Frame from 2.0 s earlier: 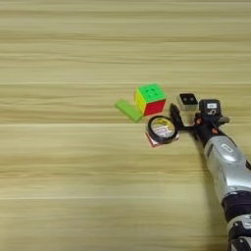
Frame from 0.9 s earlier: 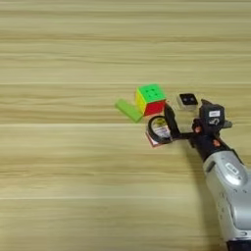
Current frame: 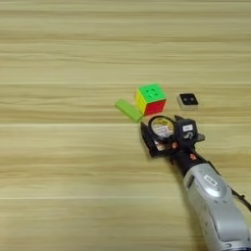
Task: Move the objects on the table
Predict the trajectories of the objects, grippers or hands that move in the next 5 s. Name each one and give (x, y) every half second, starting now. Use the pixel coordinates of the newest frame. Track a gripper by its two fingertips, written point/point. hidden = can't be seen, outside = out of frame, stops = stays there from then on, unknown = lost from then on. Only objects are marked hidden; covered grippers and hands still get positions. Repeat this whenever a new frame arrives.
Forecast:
black tape roll: (162, 129) (162, 129) (161, 129) (161, 124) (144, 116) (118, 118) (105, 118) (103, 118) stops
black robot gripper: (141, 122)/(175, 115) (141, 124)/(174, 118) (143, 124)/(172, 119) (144, 118)/(172, 113) (126, 113)/(154, 105) (102, 118)/(127, 106) (90, 119)/(113, 106) (85, 118)/(110, 102) (87, 107)/(116, 90) (144, 69)/(180, 60) (140, 80)/(173, 72)

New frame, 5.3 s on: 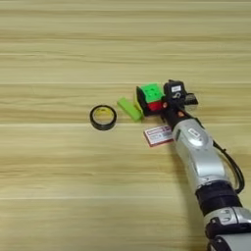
Rubik's cube: (150, 100) (150, 100) (151, 99) (158, 95) (200, 92) (227, 95) (226, 99) stops
black robot gripper: (137, 86)/(169, 80) (135, 95)/(166, 88) (137, 95)/(164, 89) (145, 90)/(170, 86) (187, 84)/(214, 83) (215, 85)/(242, 86) (213, 90)/(240, 91) (210, 82)/(243, 83) (196, 80)/(235, 80) (180, 96)/(219, 90) (167, 118)/(203, 107)

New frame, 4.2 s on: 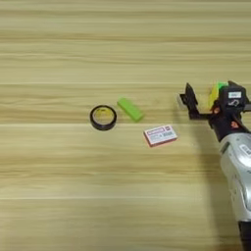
small red and white box: (160, 136) (160, 136) (160, 136) (160, 136) (160, 136) (159, 132) (160, 128) (162, 125) (163, 122) (163, 120) (162, 117)
black robot gripper: (187, 82)/(229, 80) (175, 105)/(213, 97) (162, 127)/(197, 114) (155, 144)/(187, 126) (157, 145)/(189, 130) (154, 140)/(185, 127) (158, 137)/(189, 124) (164, 135)/(194, 122) (170, 133)/(200, 120) (166, 128)/(197, 118) (164, 125)/(194, 116)

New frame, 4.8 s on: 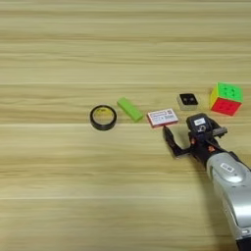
Rubik's cube: (226, 99) (226, 99) (226, 99) (226, 99) (226, 99) (226, 99) (226, 99) (226, 99) (226, 98) (224, 97) (224, 90)
small red and white box: (162, 118) (162, 115) (162, 113) (162, 111) stops
black robot gripper: (164, 126)/(195, 116) (164, 124)/(194, 115) (164, 123)/(194, 114) (167, 119)/(198, 111) (182, 107)/(217, 105) (196, 104)/(230, 103) (210, 102)/(243, 102) (209, 97)/(241, 98) (212, 96)/(238, 97) (213, 95)/(238, 96) (210, 88)/(238, 89)

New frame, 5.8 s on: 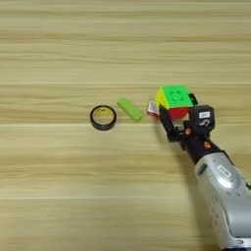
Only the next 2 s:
Rubik's cube: (174, 103) (159, 122) (155, 126) stops
black robot gripper: (160, 104)/(191, 102) (147, 124)/(176, 120) (143, 129)/(171, 124) (158, 102)/(192, 98) (173, 75)/(213, 72)

